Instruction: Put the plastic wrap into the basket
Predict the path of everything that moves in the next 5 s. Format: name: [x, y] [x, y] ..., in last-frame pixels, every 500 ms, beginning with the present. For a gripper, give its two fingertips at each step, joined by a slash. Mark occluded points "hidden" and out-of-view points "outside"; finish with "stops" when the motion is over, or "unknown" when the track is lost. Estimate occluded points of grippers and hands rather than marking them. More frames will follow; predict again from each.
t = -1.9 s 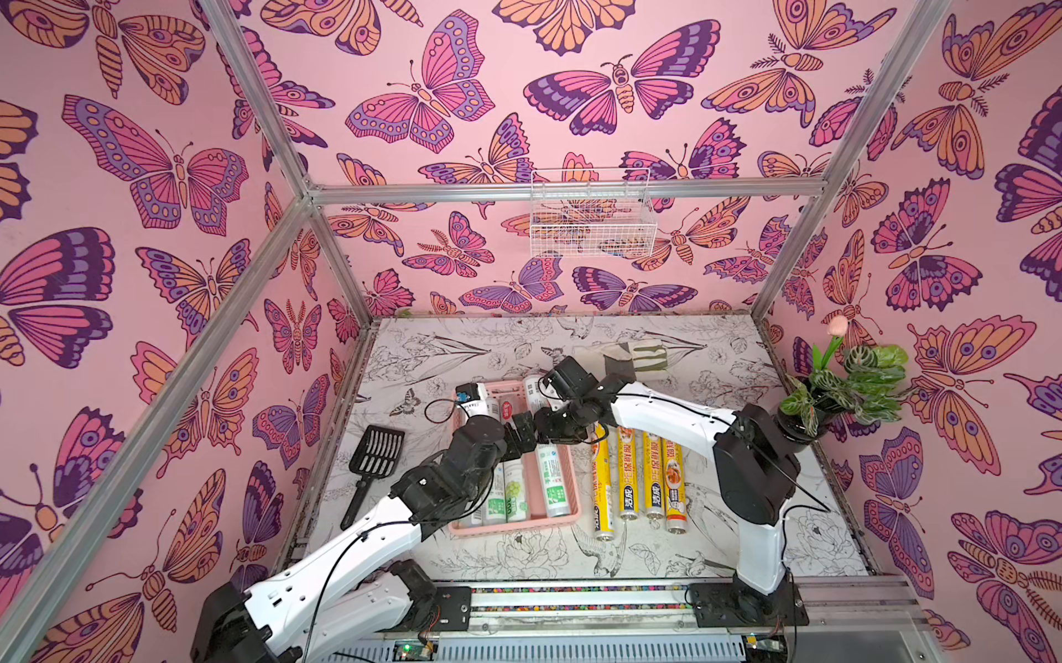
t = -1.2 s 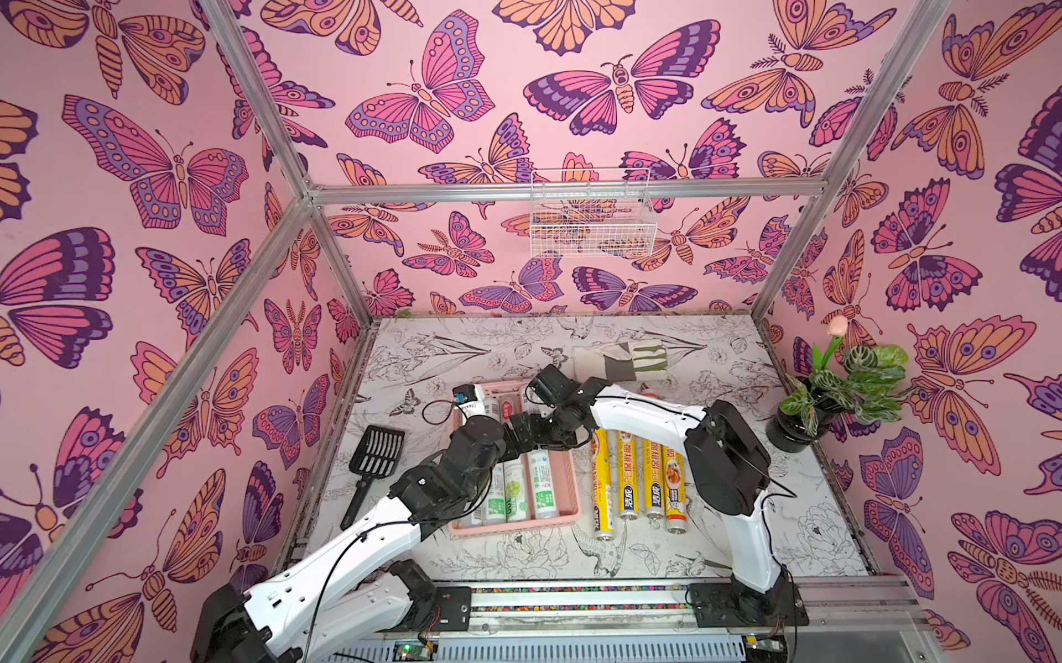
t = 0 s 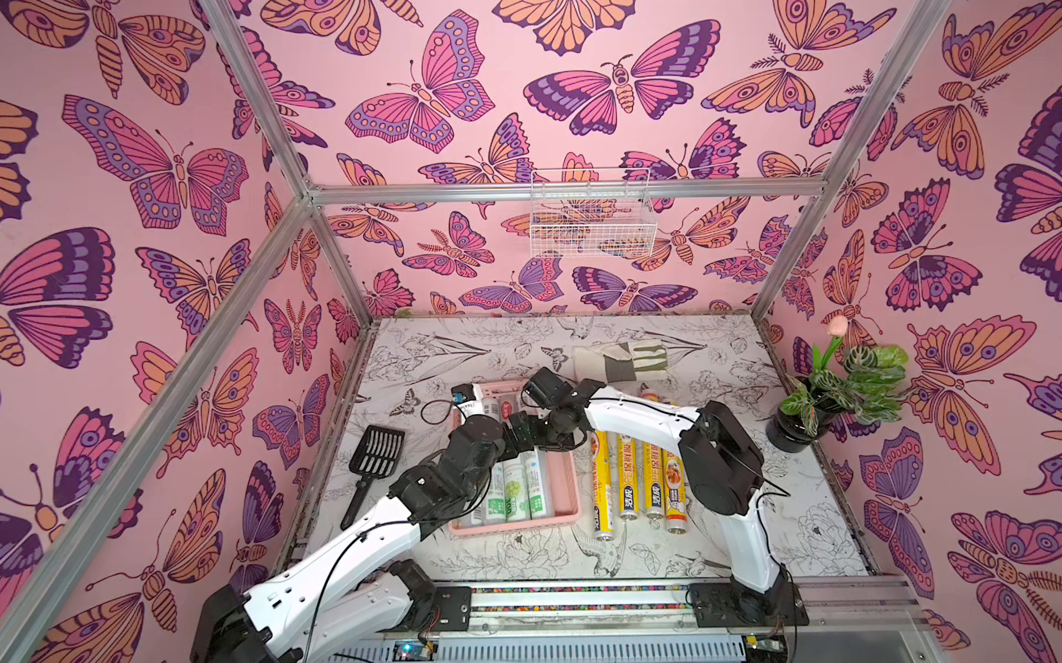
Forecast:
yellow plastic wrap roll: [602, 469] [602, 469] [602, 469] [602, 469] [602, 469] [604, 466] [600, 443] [568, 419] [554, 443] [554, 454] [554, 456]
left gripper: [526, 414]/[534, 443] [540, 411]/[546, 441] [569, 409]/[569, 438] [582, 412]/[583, 442] [576, 413]/[579, 443] [575, 413]/[578, 442] [568, 413]/[570, 441] [538, 413]/[541, 444] [524, 416]/[531, 448] stops
right gripper: [523, 441]/[546, 439] [553, 432]/[574, 431] [589, 434]/[609, 434] [591, 454]/[612, 454] [591, 464]/[612, 464] [594, 461]/[613, 461] [591, 439]/[610, 439] [558, 416]/[577, 416] [544, 436]/[563, 434] [543, 446]/[563, 444] [541, 444]/[564, 443]

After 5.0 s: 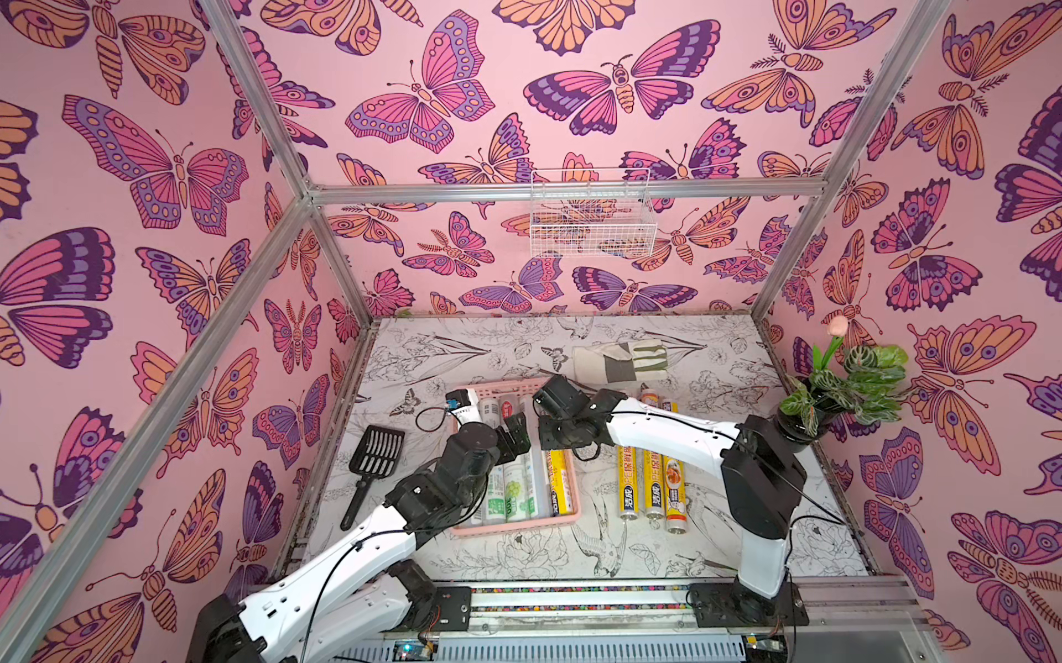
yellow plastic wrap roll: [627, 456] [627, 456] [627, 456] [627, 456] [627, 456] [627, 456] [626, 456] [622, 451] [592, 414] [531, 425] [496, 444]
left gripper: [524, 416]/[531, 448] [546, 414]/[549, 446] [597, 409]/[594, 438] [622, 419]/[620, 445] [615, 415]/[613, 443] [609, 413]/[608, 441] [601, 413]/[601, 443] [588, 412]/[589, 442] [551, 408]/[555, 440] [512, 420]/[519, 452] [494, 433]/[502, 463]
right gripper: [541, 444]/[564, 443] [563, 433]/[584, 433] [621, 431]/[642, 431] [627, 440]/[648, 440] [619, 441]/[640, 441] [616, 444]/[637, 444] [616, 446]/[635, 446] [612, 442]/[630, 442] [582, 409]/[600, 409] [521, 416]/[539, 415] [487, 433]/[505, 433]

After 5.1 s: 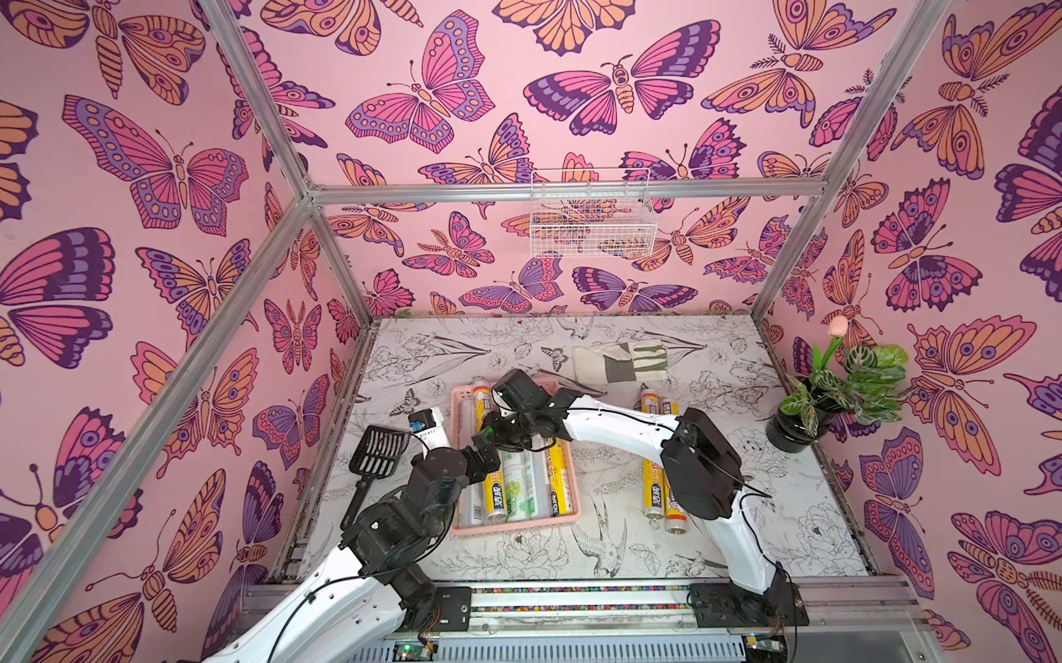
left gripper: [491, 436]/[499, 466] [483, 444]/[491, 474] [481, 444]/[489, 474] [482, 443]/[490, 473] [496, 436]/[504, 468] [547, 430]/[552, 460] [598, 423]/[599, 452] [639, 418]/[637, 446] [637, 417]/[636, 445] [632, 414]/[632, 443] [629, 413]/[629, 443]
right gripper: [481, 438]/[499, 438] [473, 448]/[491, 448] [473, 447]/[492, 448] [475, 443]/[496, 444] [499, 430]/[519, 431] [553, 432]/[573, 434] [607, 434]/[627, 436] [649, 438]/[669, 440] [644, 445]/[665, 446] stops

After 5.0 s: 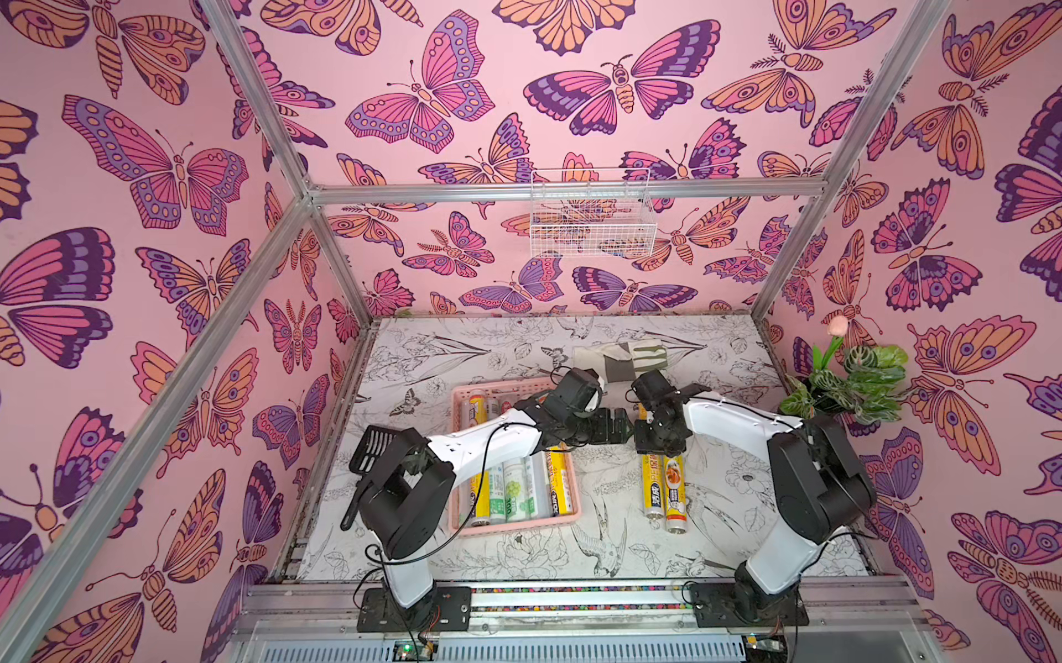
yellow plastic wrap roll: [650, 454] [650, 454] [622, 436] [594, 417] [546, 425] [513, 442] [507, 452] stops
left gripper: [629, 413]/[629, 443] [627, 414]/[627, 443] [597, 414]/[598, 443] [568, 413]/[569, 444] [530, 419]/[535, 452] [505, 437]/[511, 470] [499, 439]/[506, 472] [500, 439]/[506, 472] [501, 439]/[508, 472] [515, 433]/[521, 465] [549, 422]/[551, 453]
right gripper: [639, 448]/[659, 448] [639, 449]/[659, 449] [611, 433]/[630, 433] [584, 416]/[602, 416] [536, 421]/[555, 419] [503, 436]/[521, 435] [497, 443]/[515, 443] [494, 446]/[513, 446] [492, 445]/[513, 445] [521, 432]/[542, 433] [583, 414]/[603, 416]

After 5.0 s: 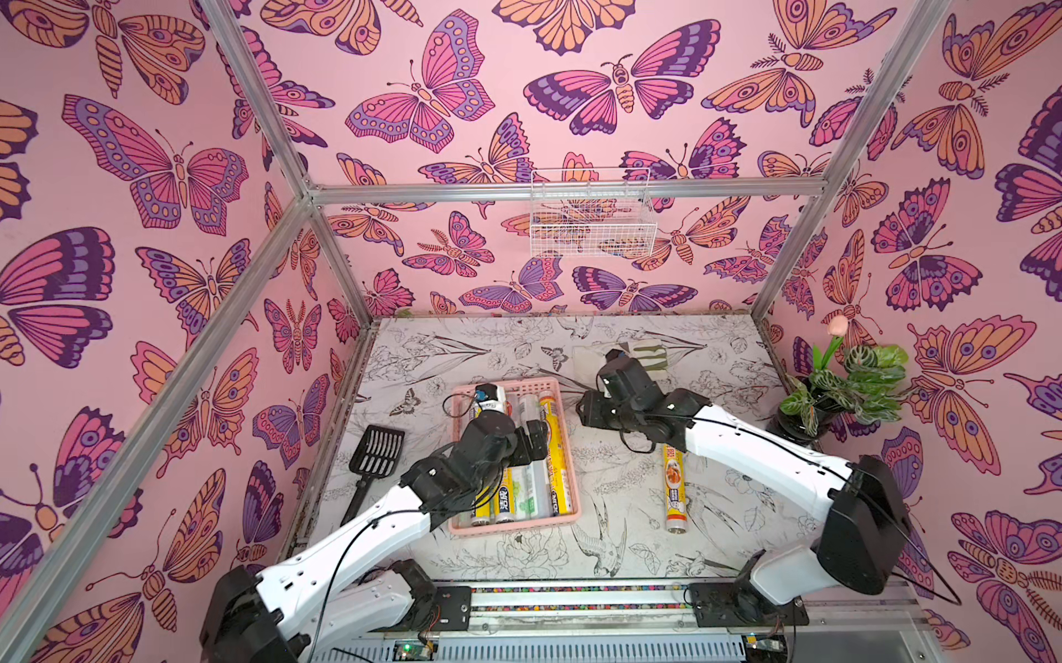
yellow plastic wrap roll: [672, 464] [672, 464] [672, 464] [672, 464] [673, 464] [674, 457] [662, 437] [611, 422] [559, 425] [543, 436] [534, 443]
left gripper: [544, 423]/[548, 454] [607, 411]/[605, 441] [652, 420]/[650, 450] [659, 423]/[657, 452] [658, 423]/[656, 452] [653, 422]/[651, 451] [628, 419]/[626, 450] [577, 419]/[576, 453] [539, 423]/[543, 457] [524, 425]/[530, 460] [518, 426]/[524, 461]
right gripper: [577, 413]/[597, 414] [652, 432]/[672, 434] [676, 445]/[696, 448] [665, 450]/[685, 451] [664, 452]/[683, 453] [664, 448]/[683, 449] [652, 429]/[671, 430] [601, 414]/[620, 414] [549, 417]/[568, 415] [532, 426]/[552, 425] [524, 432]/[542, 430]

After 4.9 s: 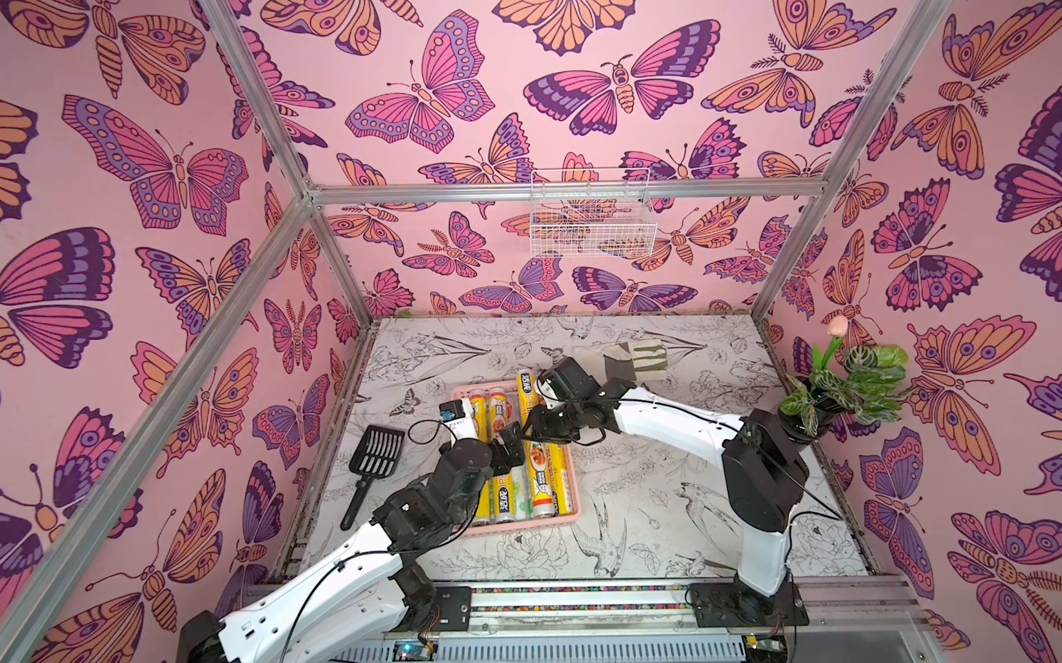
left gripper: [518, 426]/[524, 461] [518, 428]/[524, 462] [518, 428]/[524, 462] [518, 428]/[524, 462] [519, 428]/[526, 462] [524, 423]/[530, 458] [516, 410]/[521, 442] [460, 404]/[468, 431] [438, 425]/[446, 450] [443, 417]/[450, 443] [445, 416]/[451, 442]
right gripper: [524, 431]/[543, 429] [521, 438]/[539, 436] [519, 441]/[538, 439] [518, 441]/[540, 439] [525, 435]/[547, 434] [576, 416]/[595, 420] [665, 414]/[683, 415] [700, 421]/[718, 417] [697, 418]/[716, 416] [694, 421]/[712, 419] [692, 425]/[710, 422]

